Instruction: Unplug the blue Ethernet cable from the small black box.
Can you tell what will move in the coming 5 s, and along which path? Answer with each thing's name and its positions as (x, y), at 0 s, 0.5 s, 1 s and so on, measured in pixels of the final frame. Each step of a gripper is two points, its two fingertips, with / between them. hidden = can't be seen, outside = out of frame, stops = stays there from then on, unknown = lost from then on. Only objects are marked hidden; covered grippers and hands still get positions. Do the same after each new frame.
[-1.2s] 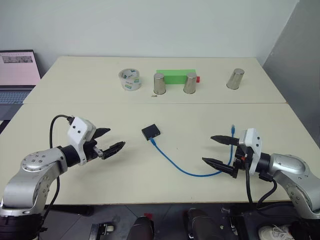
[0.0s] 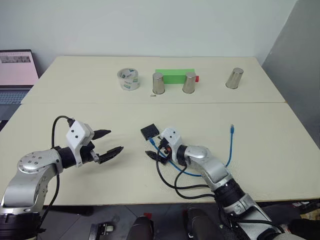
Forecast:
small black box: (150, 132) (154, 130) (154, 129) (149, 130) (147, 130) (150, 133) (155, 140) (157, 144) (158, 146) (160, 148) (160, 150)
blue Ethernet cable: (199, 160) (204, 158) (212, 151) (216, 144) (215, 143) (216, 145) (219, 148) (220, 150) (220, 152) stops
left gripper: (111, 131)/(124, 147) (112, 131)/(125, 145) (126, 128)/(135, 139) (143, 128)/(148, 136) (151, 131)/(153, 137) (153, 136)/(154, 140) (158, 143)/(158, 148) (160, 147)/(160, 152) (161, 148)/(161, 154) (162, 151)/(162, 157) (162, 152)/(162, 158)
right gripper: (158, 137)/(145, 151) (161, 136)/(156, 142) (166, 133)/(165, 136) (164, 130)/(165, 135) (162, 130)/(163, 135) (166, 132)/(166, 142) (169, 139)/(167, 153) (166, 144)/(163, 157) (166, 147)/(163, 157) (167, 150)/(164, 159) (167, 151)/(165, 161)

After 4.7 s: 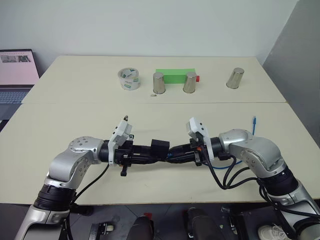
small black box: (160, 149) (159, 150) (156, 147) (154, 144) (154, 143) (152, 143) (150, 144) (148, 145) (148, 141) (137, 123) (123, 115)
blue Ethernet cable: (220, 154) (220, 154) (218, 150) (218, 149) (218, 148) (220, 149) (223, 149) (225, 150) (236, 141) (242, 140) (242, 140)
left gripper: (162, 152)/(162, 158) (162, 152)/(162, 158) (159, 149)/(159, 155) (158, 146)/(158, 152) (158, 145)/(158, 151) (156, 146)/(156, 152) (153, 146)/(153, 152) (151, 147)/(151, 153) (151, 143)/(151, 149) (140, 125)/(142, 129) (122, 120)/(129, 125)
right gripper: (167, 151)/(165, 160) (167, 151)/(165, 162) (167, 148)/(166, 158) (164, 145)/(162, 154) (163, 145)/(161, 154) (167, 145)/(166, 153) (173, 146)/(170, 152) (176, 147)/(174, 152) (193, 122)/(191, 125) (207, 115)/(199, 123) (201, 115)/(190, 130)

